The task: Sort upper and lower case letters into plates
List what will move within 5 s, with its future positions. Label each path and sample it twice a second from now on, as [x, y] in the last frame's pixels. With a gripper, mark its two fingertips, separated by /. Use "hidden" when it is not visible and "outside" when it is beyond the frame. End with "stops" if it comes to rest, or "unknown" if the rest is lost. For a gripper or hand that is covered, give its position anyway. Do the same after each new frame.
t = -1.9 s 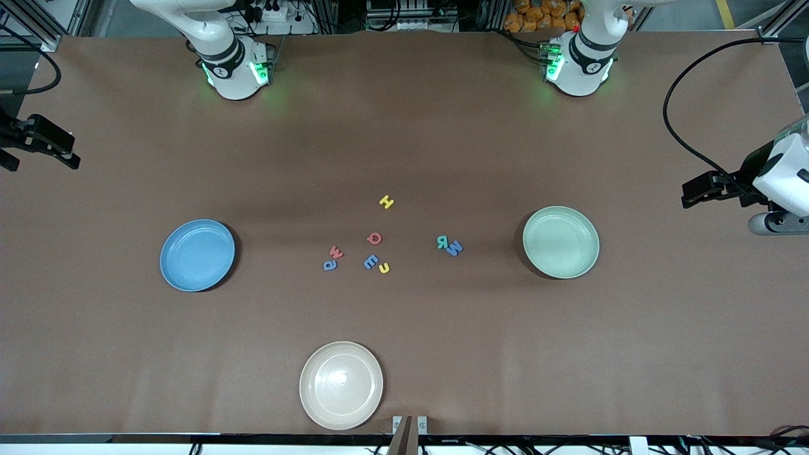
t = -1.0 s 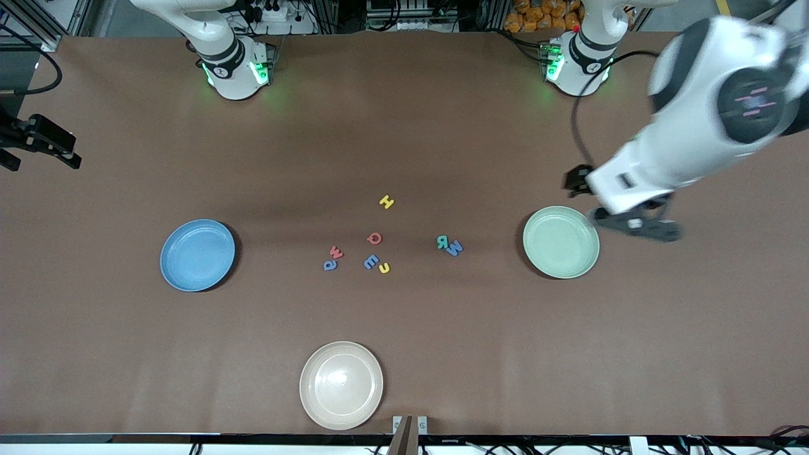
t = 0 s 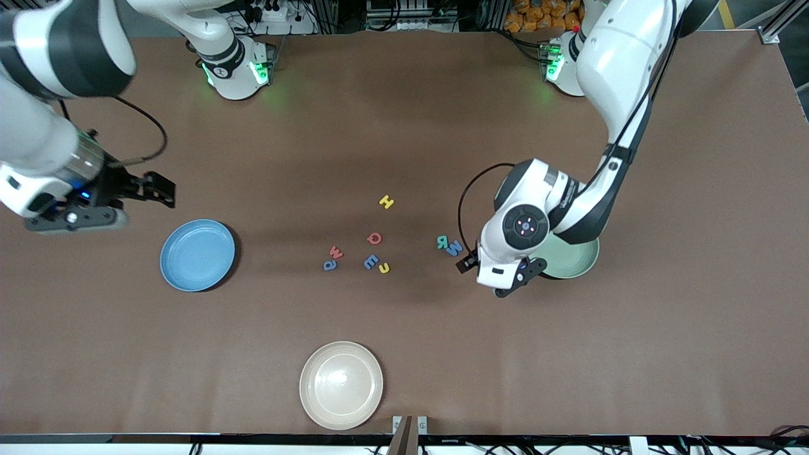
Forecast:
robot's left gripper: [466, 263]/[496, 244] [467, 278]/[492, 254] [444, 270]/[467, 246] [442, 263]/[465, 240] [443, 264]/[464, 241] [442, 265]/[464, 243] [442, 265]/[462, 242] [441, 265]/[459, 243] [443, 262]/[455, 247] [444, 261]/[454, 249] [462, 270]/[471, 258]
robot's right gripper: [122, 207]/[170, 203] [192, 246]/[233, 239] [264, 266]/[301, 257] [287, 274]/[322, 269] [303, 273]/[336, 269] [306, 271]/[338, 268] [308, 268]/[340, 265] [321, 270]/[335, 268] [319, 271]/[331, 270] [266, 277]/[279, 275] [218, 268]/[231, 265]

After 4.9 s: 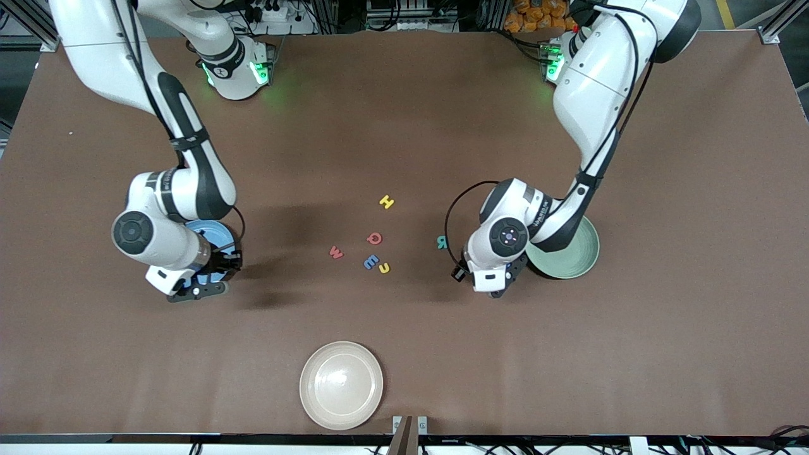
robot's left gripper: [459, 269]/[467, 258] [486, 270]/[497, 259] [526, 264]/[539, 255] [537, 258]/[563, 243] [478, 263]/[505, 246] [425, 262]/[454, 249] [425, 257]/[452, 249] [430, 253]/[444, 248] [442, 246]/[447, 245] stops
robot's right gripper: [223, 270]/[236, 267] [194, 262]/[207, 259] [197, 263]/[229, 255] [253, 260]/[286, 249] [287, 258]/[318, 242] [311, 263]/[340, 245] [315, 264]/[343, 246] [316, 265]/[344, 248] [323, 264]/[344, 251] [330, 261]/[339, 256] [314, 269]/[323, 264]

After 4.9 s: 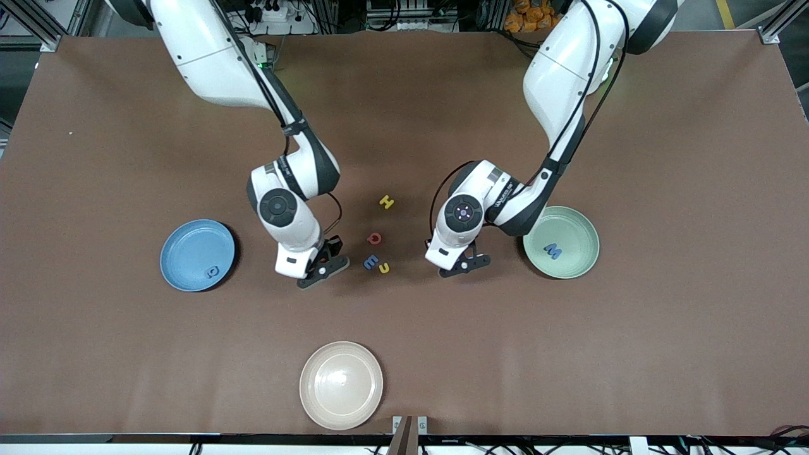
robot's left gripper: [445, 246]/[450, 245] [483, 250]/[489, 249] [571, 262]/[581, 264] [519, 255]/[552, 257] [417, 240]/[451, 234] [387, 208]/[418, 220] [387, 208]/[418, 220] [386, 207]/[416, 221] [385, 207]/[414, 223] [385, 207]/[414, 223] [381, 205]/[407, 225]
robot's right gripper: [319, 267]/[328, 262] [263, 278]/[273, 274] [209, 264]/[219, 263] [187, 256]/[209, 253] [202, 263]/[237, 255] [219, 267]/[253, 259] [208, 266]/[242, 262] stops

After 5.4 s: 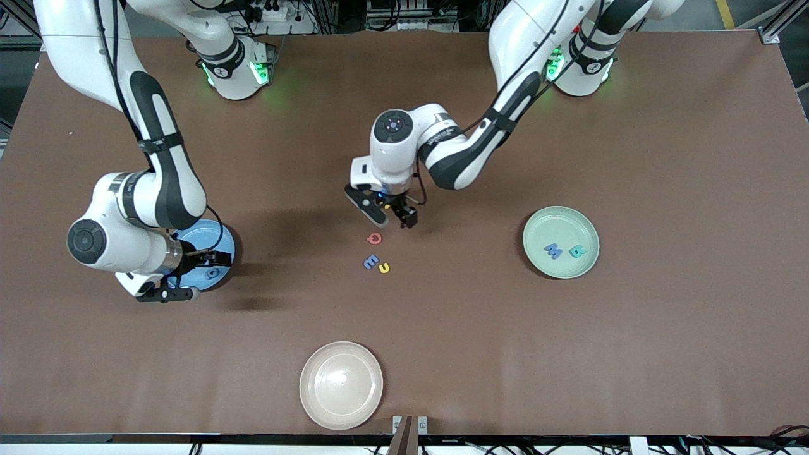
robot's left gripper: [377, 202]/[400, 225] [363, 188]/[381, 212] [373, 189]/[390, 212] [376, 191]/[393, 214] [378, 194]/[394, 214] [381, 200]/[388, 209] [400, 204]/[406, 212] [460, 209]/[468, 218] [545, 238]/[554, 247] [556, 236]/[567, 247] [535, 230]/[557, 251]
robot's right gripper: [195, 264]/[228, 262] [184, 265]/[217, 264] [192, 263]/[225, 262] [198, 262]/[231, 259] [206, 269]/[239, 265] [209, 289]/[244, 284] [231, 297]/[266, 290] [283, 290]/[318, 285] [358, 266]/[390, 260] [372, 266]/[404, 259] [369, 272]/[401, 265]

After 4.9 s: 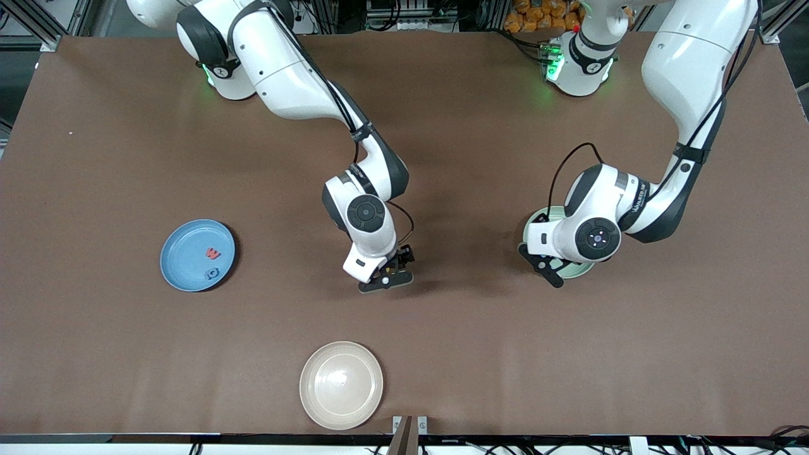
robot's left gripper: [540, 230]/[563, 251] [489, 223]/[516, 243] [482, 226]/[513, 246] [483, 228]/[514, 247] [483, 227]/[513, 247] [483, 228]/[513, 247] [483, 228]/[513, 248] [481, 228]/[512, 248] [473, 238]/[504, 259] [469, 246]/[499, 267] [472, 248]/[502, 270]
robot's right gripper: [370, 272]/[402, 265] [368, 273]/[400, 266] [367, 272]/[399, 265] [368, 271]/[400, 265] [366, 267]/[398, 261] [366, 267]/[398, 261] [362, 270]/[394, 265] [363, 273]/[395, 267] [379, 269]/[393, 267] [378, 274]/[387, 273] [301, 298]/[311, 298]

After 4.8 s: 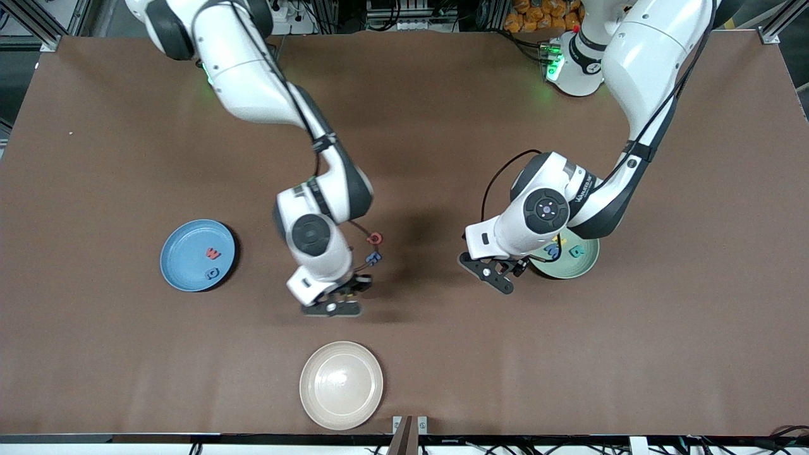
yellow letter u: [349, 296] hidden hidden [190, 277] [190, 277] [190, 277] [190, 277] [190, 277] [190, 277] hidden [190, 277]
robot's left gripper: [471, 248]/[501, 269] [433, 246]/[460, 270] [368, 216]/[391, 239] [357, 224]/[380, 244] [358, 228]/[380, 248] [362, 232]/[381, 249] [364, 236]/[378, 249] [366, 239]/[375, 247] [374, 243]/[383, 250] [407, 246]/[416, 254] [474, 246]/[483, 255]
robot's right gripper: [341, 292]/[351, 292] [223, 292]/[233, 291] [179, 270]/[192, 267] [167, 272]/[201, 265] [166, 272]/[201, 264] [167, 272]/[202, 264] [169, 273]/[204, 265] [171, 275]/[206, 267] [188, 276]/[223, 269] [225, 272]/[260, 272] [296, 261]/[327, 274]

